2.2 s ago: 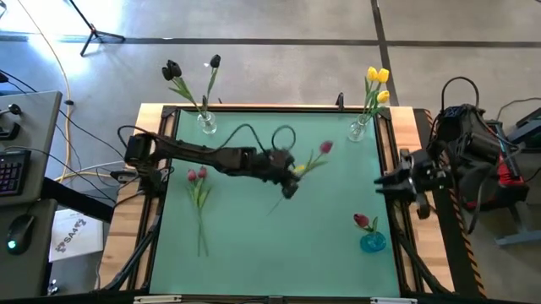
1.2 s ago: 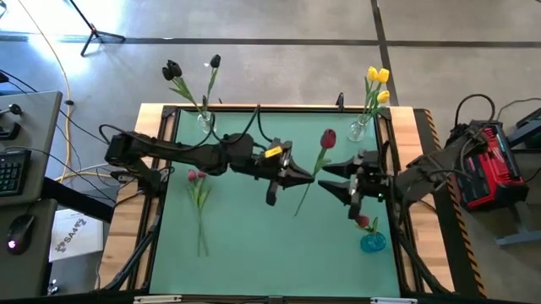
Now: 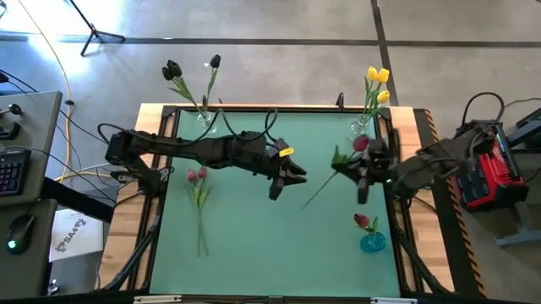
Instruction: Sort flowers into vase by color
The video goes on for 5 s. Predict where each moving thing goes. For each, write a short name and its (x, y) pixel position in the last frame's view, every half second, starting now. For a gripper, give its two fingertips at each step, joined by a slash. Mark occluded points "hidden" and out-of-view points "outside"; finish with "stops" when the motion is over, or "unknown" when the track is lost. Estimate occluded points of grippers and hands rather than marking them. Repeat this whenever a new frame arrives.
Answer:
red tulip: (340, 165) (383, 158) (381, 179) (379, 194) (377, 209) (381, 205) (382, 204) (380, 208) (380, 207) (377, 215) (377, 220)
robot's left gripper: (306, 174)/(306, 179) (295, 165)/(297, 172) (289, 169)/(292, 175) (286, 165)/(289, 171) (286, 162)/(288, 169) (286, 167)/(289, 173) (286, 168)/(289, 174) (287, 167)/(290, 173) (286, 168)/(289, 174) (274, 169)/(278, 175) (243, 171)/(247, 177)
robot's right gripper: (332, 165)/(332, 165) (379, 160)/(379, 160) (379, 185)/(379, 185) (377, 198)/(377, 198) (372, 210)/(372, 210) (376, 207)/(376, 207) (378, 207)/(378, 207) (377, 209)/(377, 209) (377, 207)/(377, 207) (375, 219)/(376, 216) (383, 221)/(386, 211)

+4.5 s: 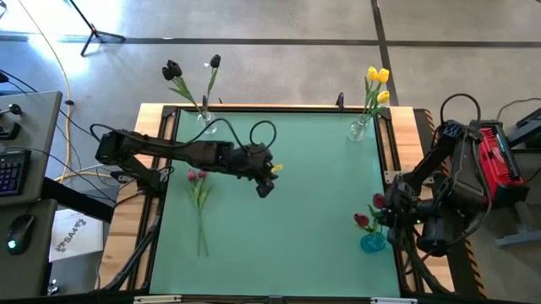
red tulip: (198, 202) (198, 202) (198, 202) (199, 202) (200, 202) (241, 188) (263, 165) (275, 168) (278, 174) (277, 171) (284, 165)
red tulip: (201, 202) (201, 202) (202, 202) (202, 202) (203, 202) (241, 197) (249, 195) stops
robot's left gripper: (274, 169)/(278, 175) (243, 171)/(247, 177) (219, 178)/(224, 182) (201, 180)/(207, 181) (204, 182)/(207, 183) (252, 168)/(252, 168) (266, 150)/(266, 150) (283, 156)/(283, 156) (283, 164)/(283, 164) stops
robot's right gripper: (375, 219)/(376, 216) (383, 221)/(386, 211) (383, 177)/(382, 168) (352, 170)/(356, 162) (336, 173)/(340, 164) (333, 172)/(339, 163) (313, 177)/(319, 168) (298, 182)/(301, 171) (292, 188)/(295, 174) (276, 184)/(281, 174) (275, 178)/(275, 177)

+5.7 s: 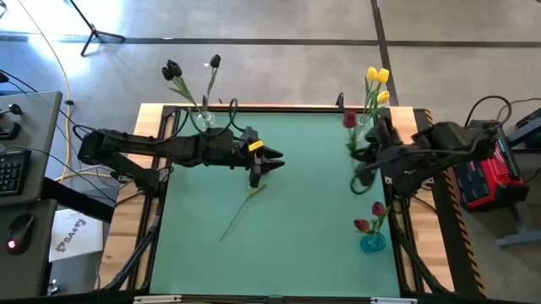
red tulip: (378, 220) (378, 220) (378, 220) (378, 220) (379, 225) (380, 230) (380, 235) (383, 239) (383, 243) stops
red tulip: (353, 147) (369, 164) (368, 186) (373, 185) (373, 190) (373, 195) (373, 200) (383, 217) (384, 229) (380, 233) (380, 233)
red tulip: (249, 195) (249, 195) (249, 195) (249, 195) (249, 195) (249, 195) (249, 195) (249, 195) (249, 195) (250, 193) (260, 183)
red tulip: (367, 230) (367, 230) (367, 230) (367, 230) (368, 237) (370, 244) (371, 251) stops
blue glass vase: (373, 241) (373, 241) (373, 241) (373, 241) (374, 246) (376, 250) (378, 254) stops
robot's left gripper: (283, 155)/(284, 162) (273, 167)/(276, 172) (264, 175)/(267, 179) (264, 171)/(267, 176) (263, 171)/(267, 176) (263, 172)/(266, 177) (263, 173)/(267, 178) (263, 174)/(266, 179) (256, 181)/(260, 186) (254, 178)/(259, 181) (260, 174)/(261, 175)
robot's right gripper: (350, 154)/(350, 154) (370, 172)/(370, 172) (369, 192)/(369, 192) (374, 194)/(374, 194) (370, 201)/(370, 201) (373, 211)/(373, 211) (374, 207)/(374, 207) (384, 223)/(384, 223) (402, 249)/(402, 242) (397, 244)/(396, 237) (385, 206)/(382, 201)

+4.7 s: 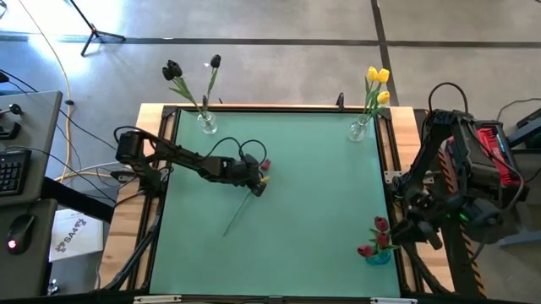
red tulip: (251, 191) (266, 178) (278, 164) (281, 170) (283, 171) (290, 168) (326, 164) (364, 181) (369, 198) (373, 216) (376, 231)
robot's left gripper: (255, 178)/(258, 180) (274, 171)/(274, 171) (285, 157)/(285, 157) (289, 161)/(288, 161) (289, 168)/(289, 168) (289, 165)/(289, 165) (288, 161)/(289, 167) (270, 161)/(272, 166) (269, 167)/(271, 172) (272, 173)/(275, 177) (272, 171)/(275, 175)
robot's right gripper: (393, 239)/(392, 234) (377, 189)/(375, 184) (348, 169)/(349, 162) (297, 168)/(300, 159) (286, 166)/(288, 157) (285, 158)/(285, 157) (326, 148)/(326, 148) (363, 168)/(363, 168) (370, 197)/(370, 197) (376, 212)/(376, 212) (375, 223)/(375, 223)

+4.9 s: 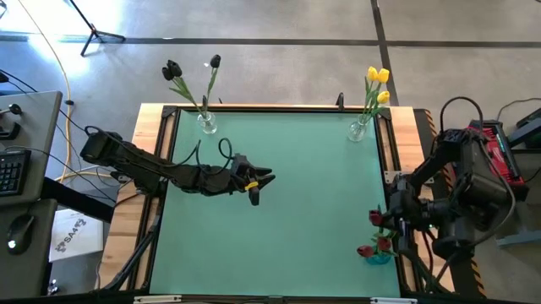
red tulip: (377, 230) (370, 235) (368, 229) stops
robot's left gripper: (272, 171)/(275, 176) (272, 170)/(275, 175) (272, 171)/(275, 176) (273, 170)/(275, 175) (318, 178)/(320, 183) (340, 176)/(341, 182) (348, 196)/(348, 203) (351, 199)/(352, 206) (351, 205)/(352, 212) (345, 198)/(347, 205) (334, 181)/(337, 189)
robot's right gripper: (376, 221)/(376, 221) (379, 234)/(380, 228) (394, 248)/(394, 238) (399, 237)/(397, 227) (380, 209)/(380, 200) (382, 212)/(381, 202) (384, 210)/(383, 200) (355, 179)/(358, 170) (351, 189)/(354, 181) (360, 206)/(363, 198) (369, 185)/(371, 177)

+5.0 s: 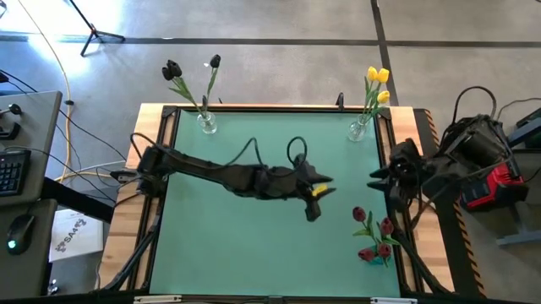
robot's left gripper: (334, 181)/(337, 189) (319, 183)/(321, 189) (302, 177)/(305, 183) (274, 166)/(277, 170) (256, 169)/(258, 175) (243, 167)/(244, 172) (237, 166)/(237, 171) (236, 158)/(236, 159) (233, 142)/(233, 142) (238, 149)/(238, 149) (226, 152)/(226, 152)
robot's right gripper: (369, 185)/(371, 177) (359, 192)/(361, 184) (365, 198)/(367, 192) (358, 195)/(359, 191) (370, 203)/(370, 202) (372, 183)/(372, 183) (347, 172)/(347, 171) (332, 159)/(332, 159) (340, 150)/(340, 150) (351, 148)/(351, 148) (351, 148)/(351, 148)

